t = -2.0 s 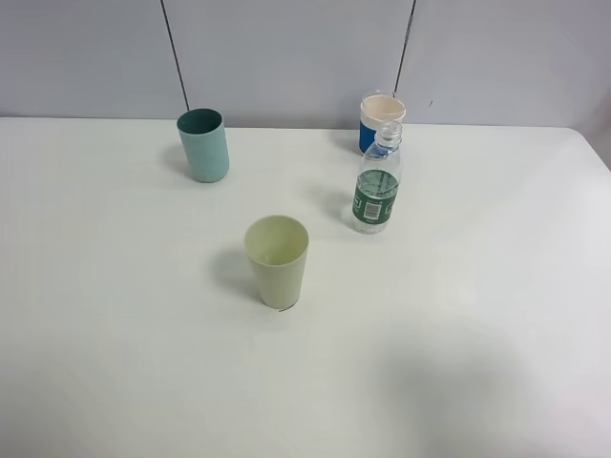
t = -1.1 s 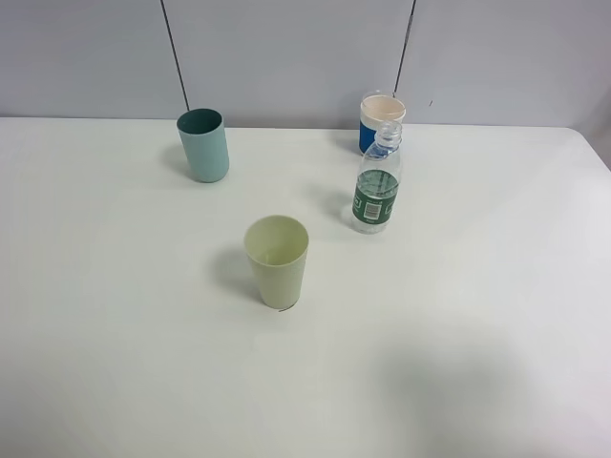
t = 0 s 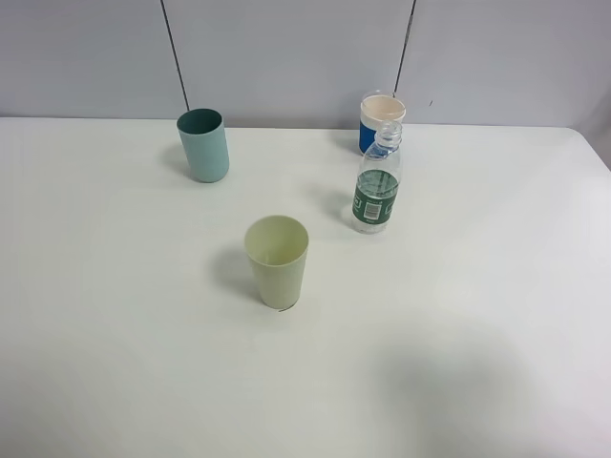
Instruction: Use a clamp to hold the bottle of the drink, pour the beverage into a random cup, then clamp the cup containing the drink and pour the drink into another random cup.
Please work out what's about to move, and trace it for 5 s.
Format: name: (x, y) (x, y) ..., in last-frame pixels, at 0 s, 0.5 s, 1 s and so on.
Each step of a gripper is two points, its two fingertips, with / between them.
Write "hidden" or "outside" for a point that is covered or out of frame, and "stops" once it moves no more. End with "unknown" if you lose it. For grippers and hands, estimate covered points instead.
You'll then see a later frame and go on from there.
black robot gripper: outside outside outside outside (38, 260)/(0, 219) (70, 289)/(11, 245) (134, 317)/(66, 265) (190, 328)/(131, 266) (224, 329)/(169, 262) (252, 322)/(200, 254) (277, 316)/(230, 247)

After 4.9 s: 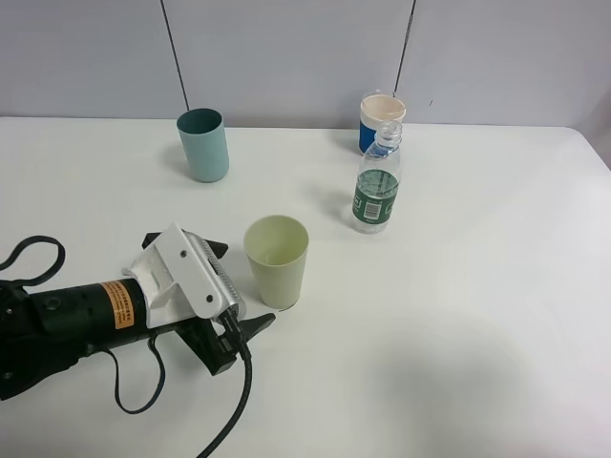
pale green cup: (277, 260) (277, 260) (280, 260) (285, 259) (288, 259) (288, 259) (288, 257) (280, 248) (247, 219) (176, 179) (117, 146)
black robot gripper: (275, 316)/(227, 247) (292, 315)/(244, 248) (312, 312)/(263, 243) (329, 297)/(278, 232) (336, 290)/(285, 229) (331, 289)/(283, 235) (325, 282)/(283, 240) (313, 272)/(278, 241) (281, 245)/(241, 218) (210, 206)/(163, 186) (153, 173)/(107, 158)

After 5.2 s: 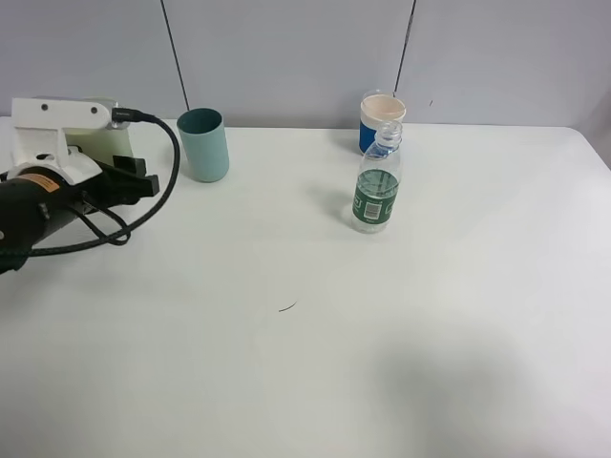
pale green cup: (103, 135) (114, 94) (119, 80) (131, 81) (142, 83) (147, 81) (149, 77) (150, 73) stops
black robot gripper: (139, 162)/(95, 148) (145, 118)/(105, 96) (138, 102)/(106, 73) (144, 106)/(116, 73) (150, 110)/(126, 73) (151, 108)/(131, 68) (151, 105)/(134, 63) (149, 100)/(135, 57) (148, 98)/(136, 54) stops

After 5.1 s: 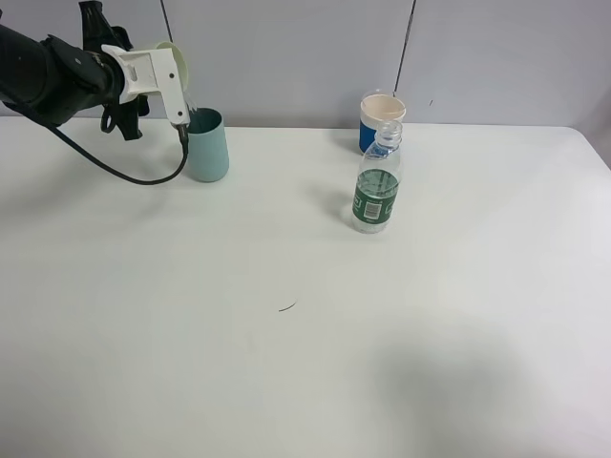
pale green cup: (153, 70) (154, 65) (157, 63) (160, 60) (164, 53) (171, 51) (179, 52) (161, 31) (134, 59) (158, 119) (195, 148)
black robot gripper: (146, 96)/(136, 51) (145, 92)/(136, 44) (145, 90)/(139, 39) (146, 87)/(144, 32) (145, 78)/(149, 22) (152, 76)/(157, 20) (162, 79)/(165, 22) (160, 69)/(137, 23) (160, 104)/(113, 63) (204, 157)/(156, 121) (244, 188)/(201, 150)

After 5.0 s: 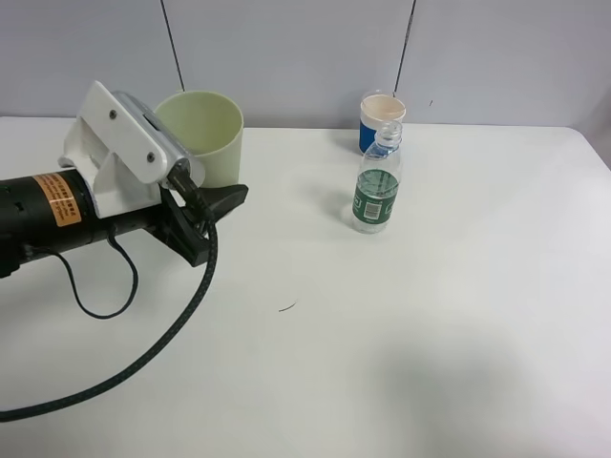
pale green cup: (199, 150) (240, 190) (258, 227) (272, 250) (279, 254) (277, 258) stops
black robot gripper: (247, 190)/(204, 153) (286, 227)/(249, 188) (294, 263)/(264, 225) (302, 283)/(275, 247) (307, 284)/(280, 248) (306, 287)/(278, 252) (309, 286)/(280, 251) (311, 287)/(283, 252) (312, 289)/(283, 254) (303, 285)/(268, 245) (289, 280)/(246, 232)

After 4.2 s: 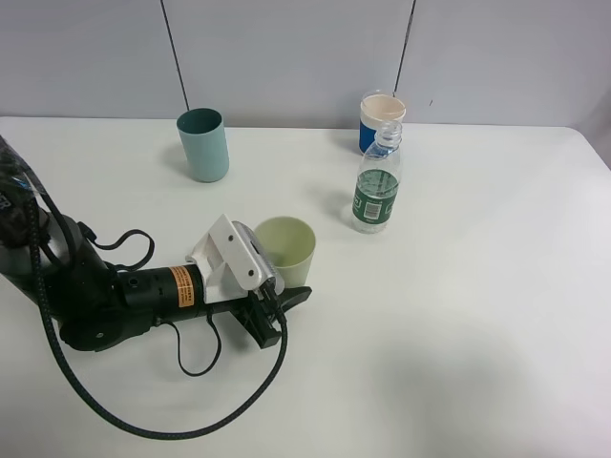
black robot gripper: (312, 289)/(283, 254) (298, 284)/(261, 241) (284, 278)/(239, 228) (253, 249)/(198, 195) (211, 205)/(145, 151) (183, 177)/(111, 122) outside outside outside outside outside

